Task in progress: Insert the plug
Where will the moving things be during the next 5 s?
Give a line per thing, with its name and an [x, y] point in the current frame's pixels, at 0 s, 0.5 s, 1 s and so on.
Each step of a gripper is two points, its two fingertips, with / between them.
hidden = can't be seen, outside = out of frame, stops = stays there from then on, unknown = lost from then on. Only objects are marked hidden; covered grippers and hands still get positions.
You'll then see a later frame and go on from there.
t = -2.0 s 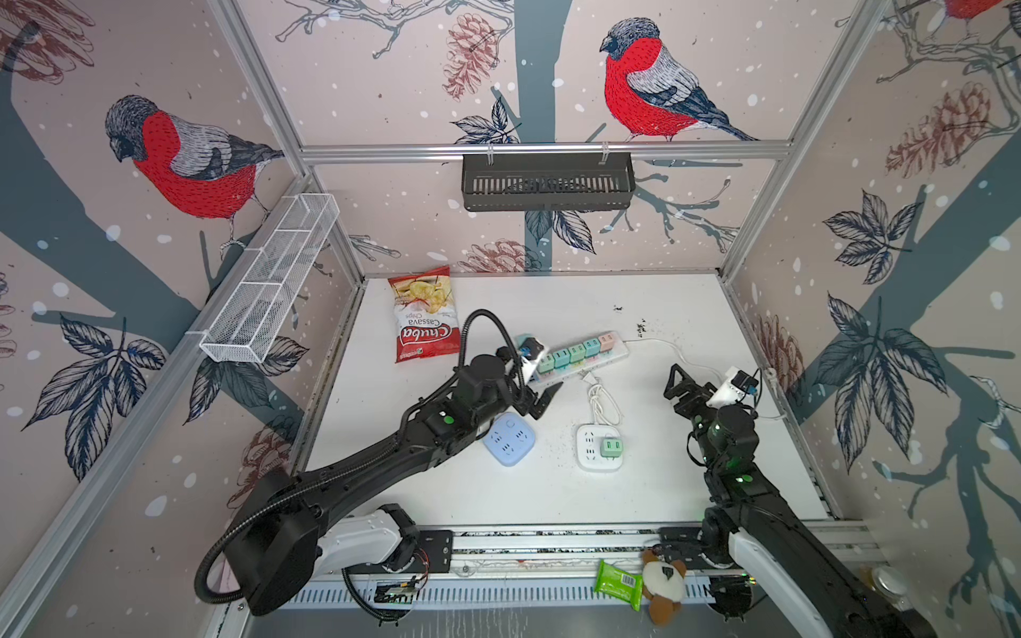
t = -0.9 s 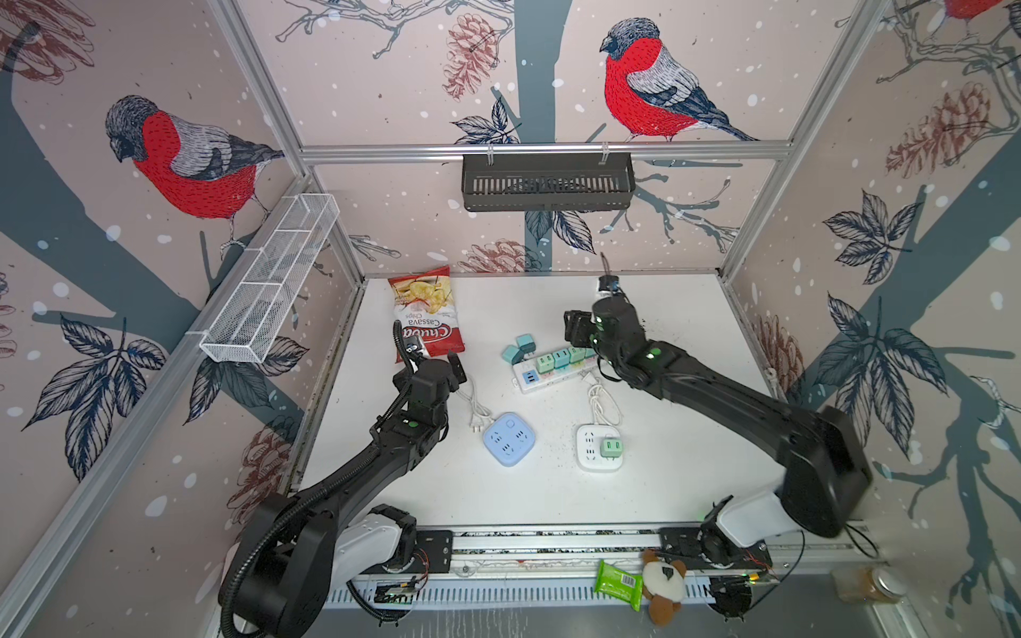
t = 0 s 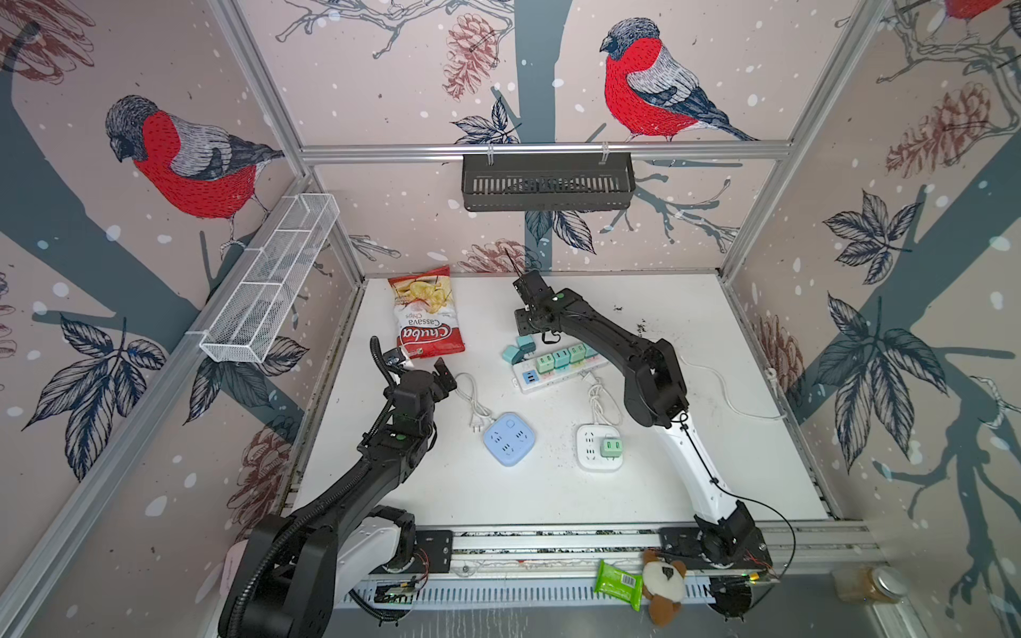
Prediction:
teal plug adapter: [525, 343] [525, 343] hidden hidden hidden hidden [597, 368] [612, 385] [614, 392] [620, 401] [621, 408]
robot's left gripper: [404, 378]/[440, 360] [405, 378]/[440, 360] [405, 378]/[440, 361] [405, 378]/[440, 361] [406, 378]/[442, 361] [408, 376]/[444, 360] [412, 374]/[448, 359] [431, 364]/[467, 359] [487, 356]/[515, 370] [569, 381]/[595, 403] [602, 390]/[627, 412]
robot's right gripper: [519, 325]/[538, 320] [516, 338]/[534, 333] [514, 347]/[531, 341] [516, 349]/[529, 345] [510, 332]/[525, 328] [526, 330]/[544, 324] [589, 365]/[606, 359] [604, 388]/[621, 379] [605, 395]/[622, 383] [607, 403]/[623, 391] [606, 414]/[621, 399]

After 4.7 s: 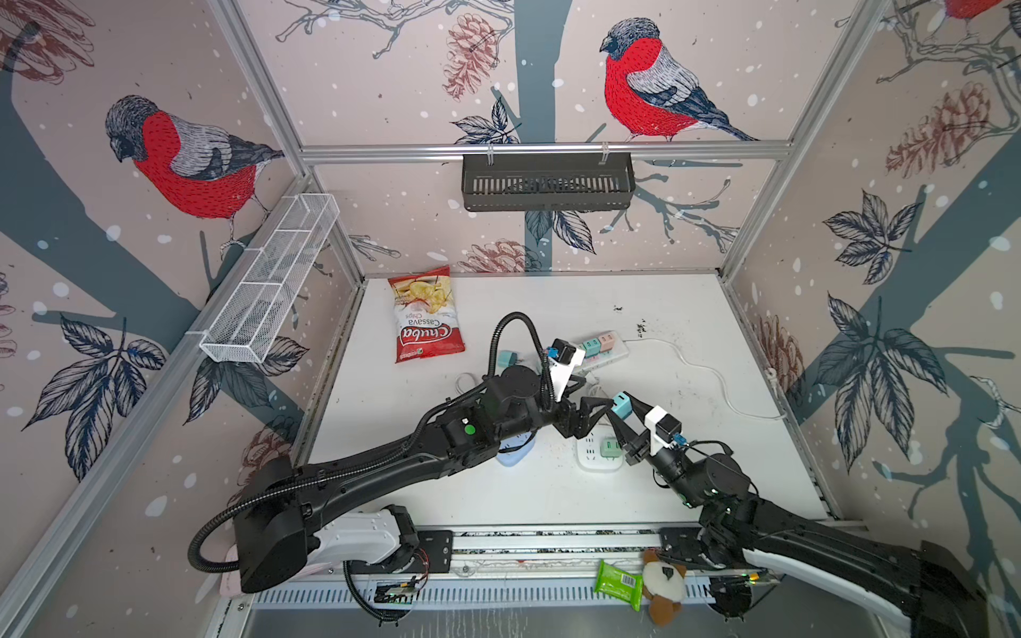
teal plug adapter: [622, 405] [619, 410] [603, 409] [583, 407] [562, 404] hidden hidden hidden hidden hidden hidden
robot's left gripper: [587, 381]/[613, 403] [605, 388]/[630, 409] [606, 396]/[629, 415] [619, 406]/[628, 414] [580, 399]/[590, 408] [563, 434]/[568, 448] [577, 438]/[580, 452] [580, 443]/[583, 457] [595, 442]/[596, 456] stops
robot's right gripper: [606, 408]/[622, 394] [607, 416]/[622, 401] [606, 418]/[621, 402] [605, 418]/[621, 403] [616, 410]/[652, 383] [658, 372]/[700, 370] [660, 360]/[698, 370] [663, 358]/[700, 370] stops

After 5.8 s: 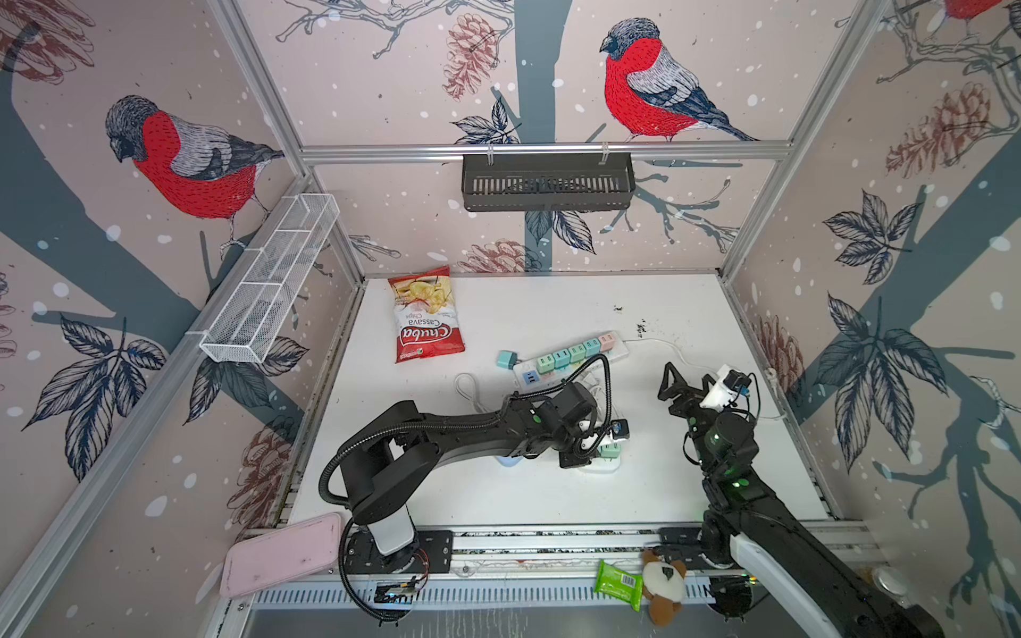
blue square power socket: [509, 439] [509, 439] [509, 439] [509, 439] [509, 439] [509, 439] [509, 439] [509, 439] [511, 442] [518, 455] [530, 471]
robot's left gripper: [597, 443]/[599, 456] [602, 442]/[603, 454] [609, 436]/[611, 449] [549, 380]/[572, 422] [447, 369]/[485, 372] [434, 394]/[459, 373] [453, 394]/[477, 376] [453, 401]/[475, 387] [468, 397]/[471, 395] [494, 401]/[497, 401] [527, 405]/[531, 405]

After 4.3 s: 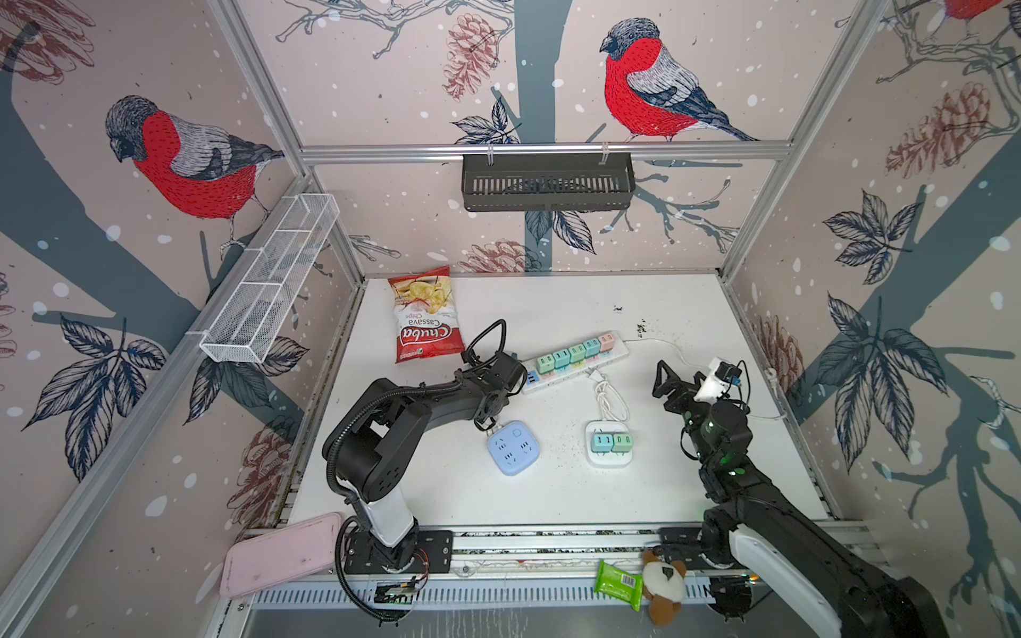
blue square power socket: [514, 448] [526, 464] [533, 474] stops
robot's left gripper: [479, 397]/[482, 396] [515, 403]/[518, 403] [521, 403]/[546, 405] [504, 382]/[535, 381] [467, 369]/[495, 360] [423, 388]/[451, 374] [398, 403]/[428, 384] stops
robot's right gripper: [661, 362]/[696, 373] [661, 362]/[696, 373] [661, 362]/[696, 373] [661, 362]/[696, 373] [660, 363]/[694, 373] [610, 350]/[645, 349] [532, 332]/[564, 326] [490, 343]/[514, 332] [484, 360]/[505, 348] [485, 374]/[504, 362] [489, 380]/[505, 370]

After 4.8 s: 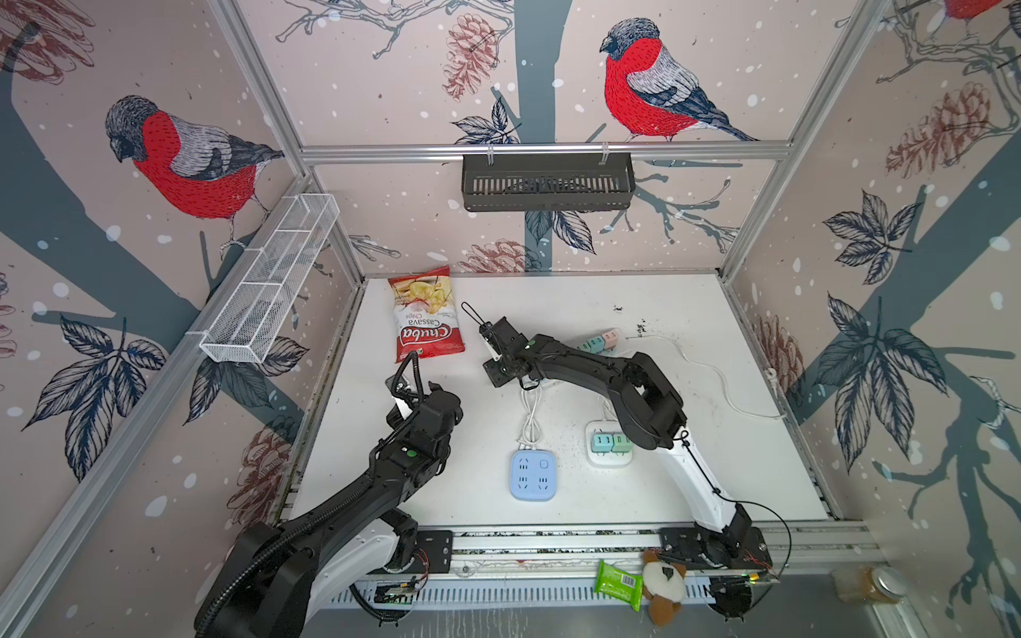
teal plug adapter: hidden hidden [510, 359] [554, 359] [601, 373] [608, 383] [584, 390] [571, 397] [570, 402] stops
robot's left gripper: [399, 403]/[429, 384] [398, 404]/[429, 384] [401, 402]/[434, 383] [409, 398]/[443, 382] [419, 393]/[454, 381] [447, 370]/[484, 367] [483, 375]/[511, 391] [525, 396]/[550, 420] [531, 398]/[556, 422] [547, 397]/[569, 418] [559, 400]/[574, 413]
robot's right gripper: [487, 375]/[504, 365] [489, 378]/[501, 371] [497, 371]/[511, 363] [545, 367]/[561, 359] [599, 380]/[615, 372] [601, 391]/[616, 380] [571, 401]/[585, 387] [562, 408]/[576, 393] [563, 413]/[576, 397] [559, 419]/[572, 402] [557, 420]/[571, 403]

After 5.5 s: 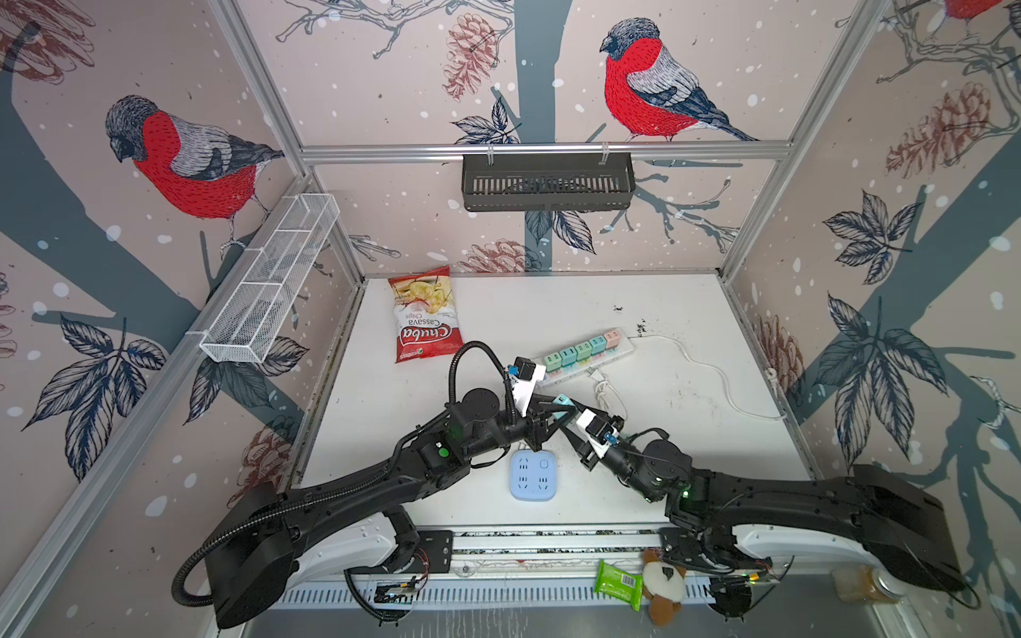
teal plug adapter: [562, 405] [542, 397] [530, 425] [536, 447] [540, 463] [543, 471] [548, 468] [557, 464] stops
robot's left gripper: [567, 403]/[573, 408] [545, 392]/[555, 400] [527, 413]/[535, 424] [545, 443]/[549, 457] [546, 465]/[550, 478] [542, 469]/[547, 482] [549, 466]/[554, 479] [558, 459]/[564, 472] [563, 451]/[568, 463] [559, 460]/[564, 473] [560, 459]/[565, 472]
robot's right gripper: [555, 420]/[568, 403] [556, 426]/[580, 397] [587, 415]/[615, 389] [632, 370]/[664, 365] [643, 365]/[675, 366] stops

